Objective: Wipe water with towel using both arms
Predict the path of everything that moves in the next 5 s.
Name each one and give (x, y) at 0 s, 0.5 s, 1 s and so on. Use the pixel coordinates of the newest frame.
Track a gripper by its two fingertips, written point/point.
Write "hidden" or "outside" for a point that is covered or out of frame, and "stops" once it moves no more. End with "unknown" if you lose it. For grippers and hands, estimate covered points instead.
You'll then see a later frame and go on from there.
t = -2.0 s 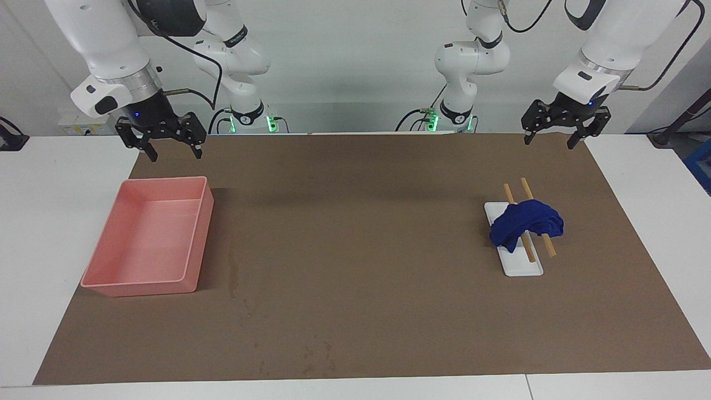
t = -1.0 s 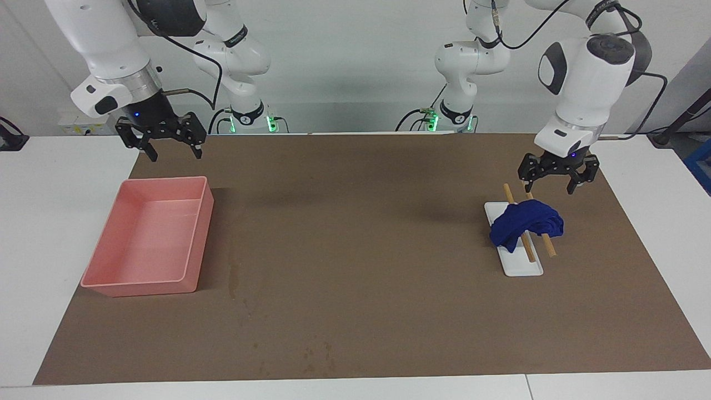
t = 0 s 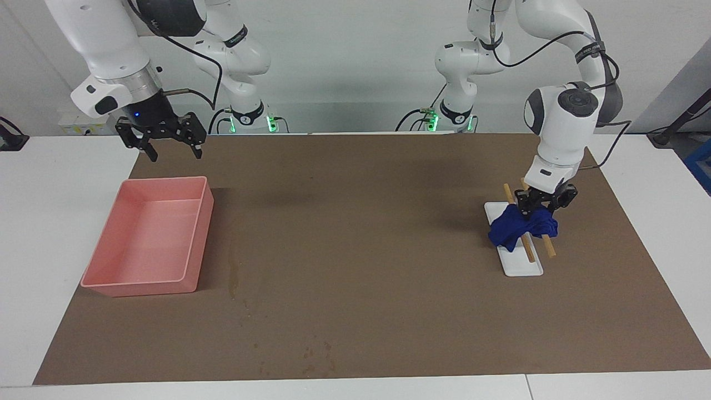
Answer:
blue towel: (522, 226) (525, 223) (512, 216) (458, 202) (413, 195) (383, 191) (331, 182) (305, 174) (301, 170) stops
robot's left gripper: (527, 220)/(550, 217) (538, 218)/(546, 217) (527, 207)/(532, 204) (474, 196)/(474, 192) (425, 184)/(423, 179) (381, 180)/(378, 175) (343, 169)/(339, 164) (320, 156)/(317, 152) (316, 153)/(313, 149) (316, 151)/(313, 147) (326, 155)/(317, 143)
robot's right gripper: (156, 159)/(198, 156) (157, 159)/(199, 156) (157, 159)/(199, 156) (158, 159)/(200, 156) (180, 156)/(217, 156) (232, 156)/(252, 166) (275, 157)/(280, 175) (309, 152)/(312, 173) (308, 154)/(313, 172) (312, 163)/(314, 168) (313, 162)/(316, 165)

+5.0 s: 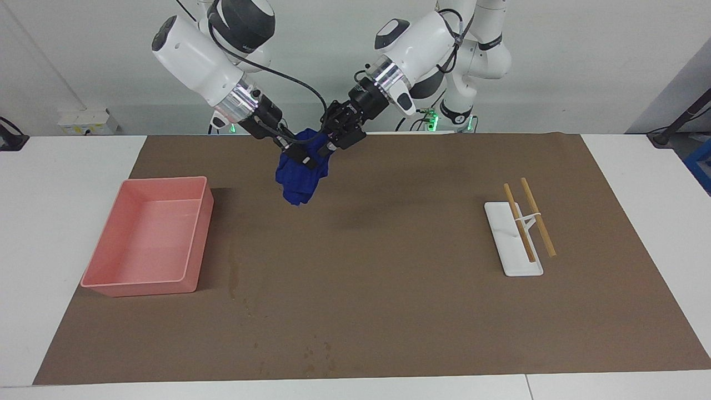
blue towel: (301, 169) (276, 171) (256, 179) (237, 206) (241, 227) (242, 242) (235, 261) (231, 289) (232, 299) (235, 299) (246, 296)
robot's left gripper: (328, 155)/(318, 143) (416, 189)/(393, 170) (434, 194)/(435, 178) (448, 182)/(473, 173) (490, 173)/(525, 170) (523, 160)/(560, 160) (518, 160)/(555, 161) (526, 151)/(563, 151) stops
robot's right gripper: (313, 162)/(316, 165) (281, 162)/(288, 162) (231, 173)/(239, 171) (228, 203)/(236, 200) (236, 221)/(243, 219) (231, 237)/(238, 235) (220, 261)/(228, 258) (217, 284)/(224, 281) (217, 294)/(225, 291) (220, 293)/(228, 290) (240, 288)/(247, 285)

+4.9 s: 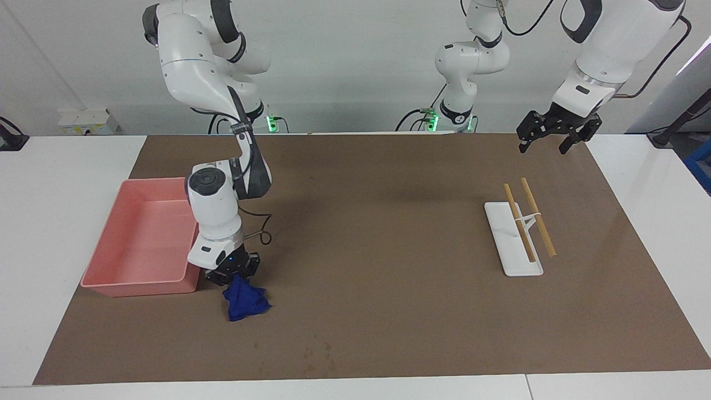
blue towel: (246, 298) (245, 283) (233, 274) (201, 237) (143, 210) (145, 223) (154, 228) (166, 236) stops
robot's right gripper: (237, 289)/(245, 286) (233, 271)/(241, 268) (221, 263)/(230, 260) (189, 224)/(199, 221) (127, 197)/(138, 194) (133, 212)/(142, 209) (132, 217)/(147, 212) (120, 208)/(159, 194) (114, 165)/(160, 153) (145, 142)/(188, 133) (150, 132)/(191, 124)

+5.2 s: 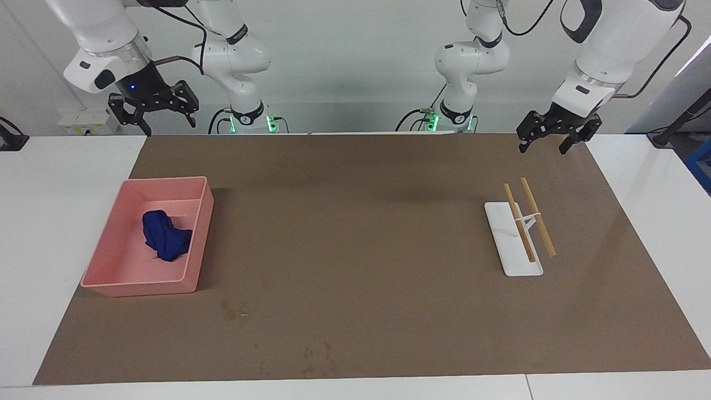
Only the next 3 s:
robot's right gripper: (150, 133)/(192, 125) (138, 140)/(182, 133) (138, 145)/(182, 138) (132, 145)/(175, 138) (132, 145)/(175, 138) (130, 144)/(174, 138) (124, 148)/(168, 142)

